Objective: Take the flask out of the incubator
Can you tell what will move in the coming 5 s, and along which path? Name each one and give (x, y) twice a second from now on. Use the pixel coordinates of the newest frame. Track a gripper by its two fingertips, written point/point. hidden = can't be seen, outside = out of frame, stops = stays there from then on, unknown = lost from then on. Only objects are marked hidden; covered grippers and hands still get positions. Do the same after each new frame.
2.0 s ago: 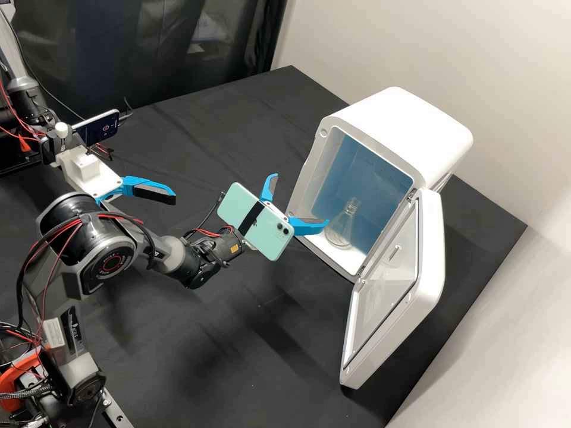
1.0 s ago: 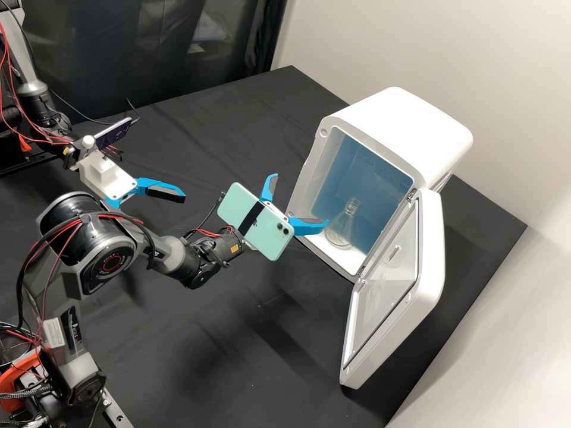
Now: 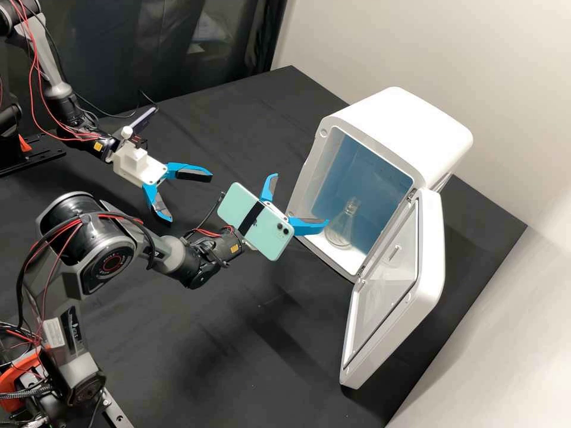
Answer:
robot's left gripper: (167, 219)/(207, 176) (178, 217)/(215, 173) stops
robot's right gripper: (299, 219) (299, 219) (285, 230) (280, 244) (298, 261) (317, 267) (325, 257) (328, 255) (332, 254) (343, 252) (347, 249)

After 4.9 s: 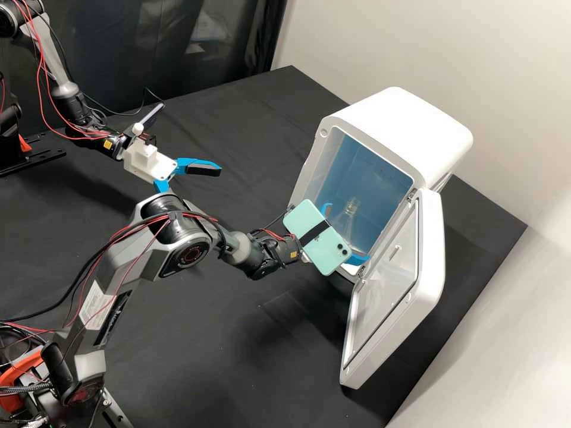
robot's right gripper: (348, 249) (344, 244) (341, 231) (344, 236) (345, 233) (347, 234) (353, 240) stops

